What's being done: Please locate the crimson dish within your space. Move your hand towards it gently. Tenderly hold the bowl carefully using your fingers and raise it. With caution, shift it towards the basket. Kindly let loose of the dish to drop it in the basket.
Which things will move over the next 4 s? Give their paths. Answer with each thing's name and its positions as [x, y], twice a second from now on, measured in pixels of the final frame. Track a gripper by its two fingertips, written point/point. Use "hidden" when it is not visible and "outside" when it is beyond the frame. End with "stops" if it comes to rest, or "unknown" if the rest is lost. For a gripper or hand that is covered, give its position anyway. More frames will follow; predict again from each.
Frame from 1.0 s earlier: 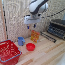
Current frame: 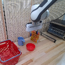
red bowl: [31, 47] [31, 47] [31, 47] [30, 47] [30, 47] [30, 45] [29, 37] [22, 33] [15, 33]
gripper: [37, 33]/[32, 35] [38, 40]/[33, 42] [38, 46]/[33, 48] [37, 47]/[32, 48] [35, 47]/[33, 48] [34, 43]/[34, 43] [33, 36]/[33, 36] [27, 31]/[27, 31] [21, 31]/[21, 31]

